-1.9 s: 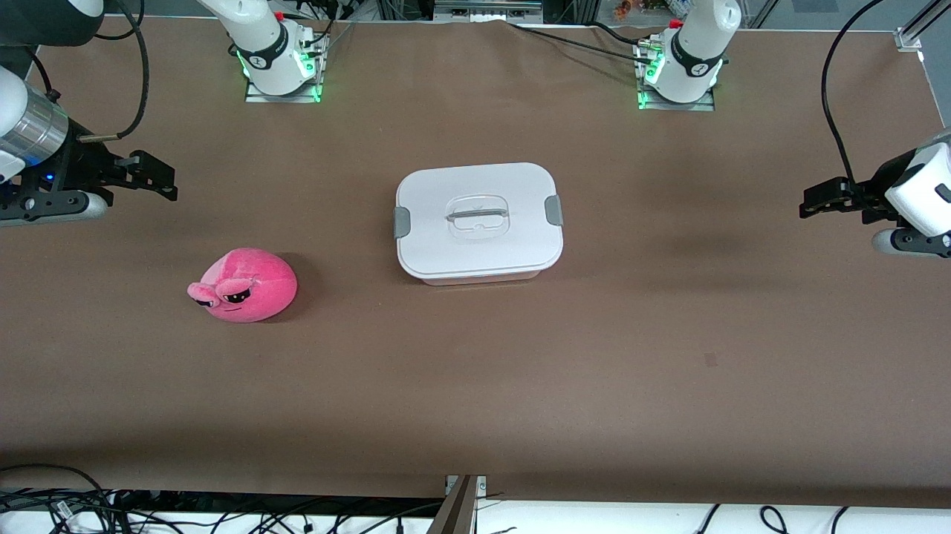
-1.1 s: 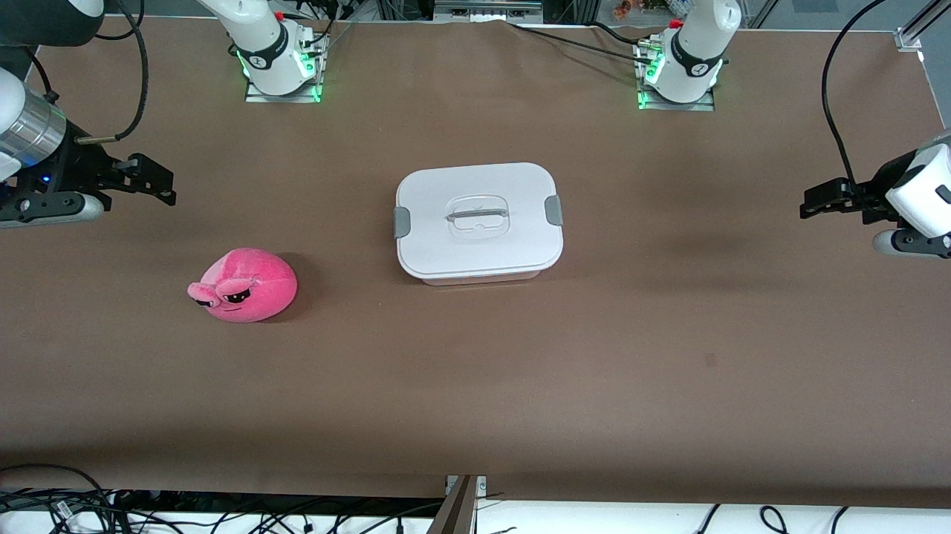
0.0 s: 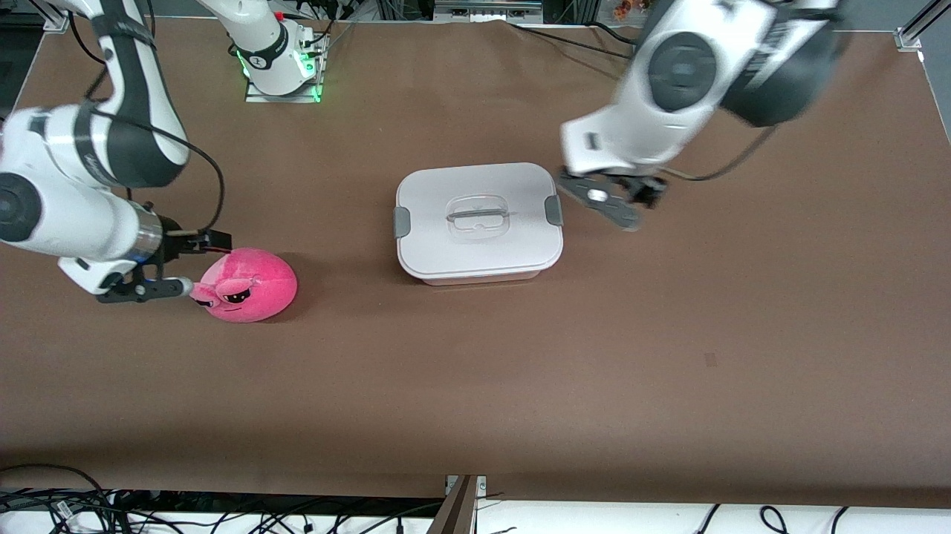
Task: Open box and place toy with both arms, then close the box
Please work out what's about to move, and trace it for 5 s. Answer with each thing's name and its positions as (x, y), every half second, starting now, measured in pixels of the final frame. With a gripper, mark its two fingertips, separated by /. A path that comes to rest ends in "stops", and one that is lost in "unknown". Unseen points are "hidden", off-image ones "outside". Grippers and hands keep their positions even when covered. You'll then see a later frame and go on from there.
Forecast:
pink plush toy: (245, 285) (245, 285) (246, 285) (246, 285) (248, 285) (246, 283) (237, 271) (288, 244) (376, 212) (427, 200) (438, 209)
white box lid with grey latches: (478, 220) (478, 220) (478, 220) (478, 220) (478, 220) (478, 217) (503, 219) (590, 236) (701, 258) (765, 268) (777, 263)
robot's left gripper: (582, 168)/(626, 198) (478, 185)/(503, 220) (470, 195)/(481, 233) (464, 189)/(471, 225) (467, 197)/(472, 221) (470, 209)/(470, 212) (479, 199)/(480, 202) (606, 257)/(607, 260) (738, 269)/(740, 273) (775, 263)/(776, 266) (778, 260)/(779, 263)
robot's right gripper: (180, 253)/(228, 249) (208, 261)/(252, 254) (209, 273)/(251, 265) (218, 275)/(244, 270) (229, 273)/(233, 273) (228, 273)/(231, 273) (209, 260)/(212, 259) (236, 244)/(239, 242) (372, 197)/(372, 194) (422, 174)/(422, 171) (433, 201)/(433, 198)

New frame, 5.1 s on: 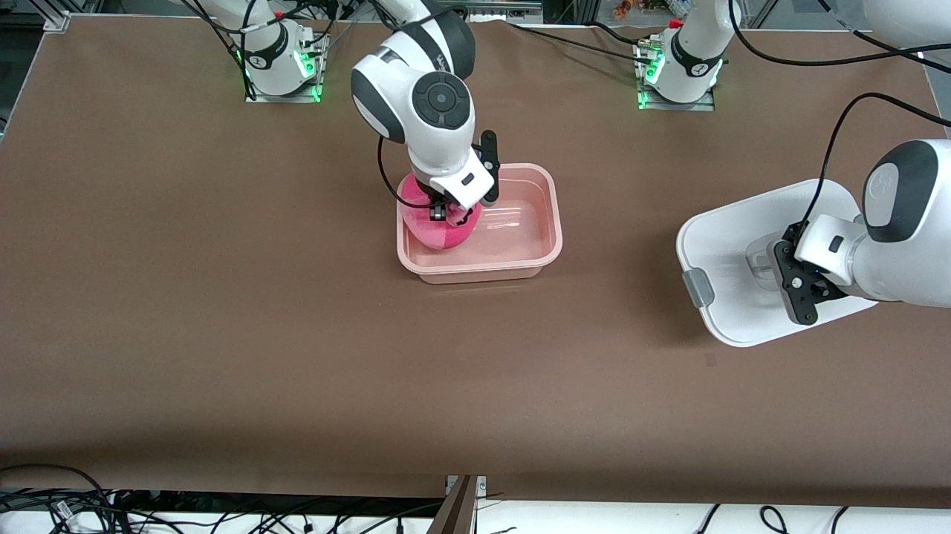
pink plush toy: (440, 211) (444, 226) (446, 233) (451, 235) (476, 236) (492, 234) (492, 234) hidden hidden hidden hidden
white box lid with grey latches: (779, 263) (781, 263) (782, 263) (782, 263) (778, 263) (747, 264) (664, 261) (561, 239) (485, 222) stops
robot's left gripper: (778, 260)/(780, 263) (781, 259)/(782, 263) (783, 259)/(784, 263) (783, 259)/(784, 263) (781, 259)/(782, 263) (754, 261)/(755, 265) (657, 259)/(658, 263) (526, 231)/(527, 235) (476, 212)/(476, 215) stops
robot's right gripper: (435, 204)/(435, 202) (440, 219)/(440, 216) (438, 222)/(439, 219) (446, 233)/(446, 229) (494, 247)/(504, 217) (486, 243)/(501, 205) (335, 243)/(375, 203) (178, 243)/(231, 207) (86, 192)/(146, 164) (98, 152)/(157, 139) (114, 162)/(173, 152)

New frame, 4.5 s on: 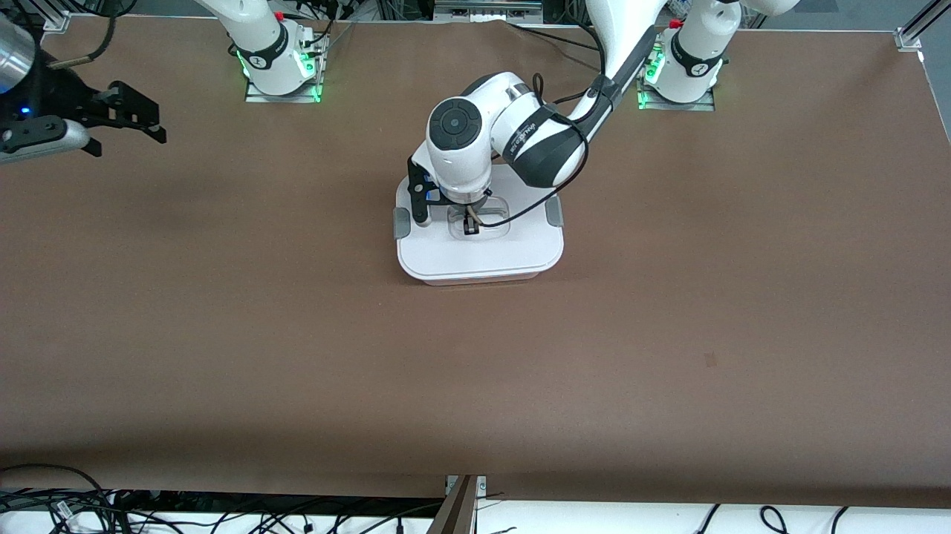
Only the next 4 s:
robot's left gripper: (470, 215)/(471, 218) (470, 215)/(471, 218) (470, 215)/(470, 218) (462, 211)/(467, 234) (487, 233)/(505, 275) (635, 309)/(675, 345) (780, 313)/(839, 338) (824, 239)/(881, 246) (824, 201)/(881, 203)
robot's right gripper: (102, 151)/(161, 139) (115, 163)/(173, 154) (122, 168)/(181, 160) (120, 173)/(179, 165) stops

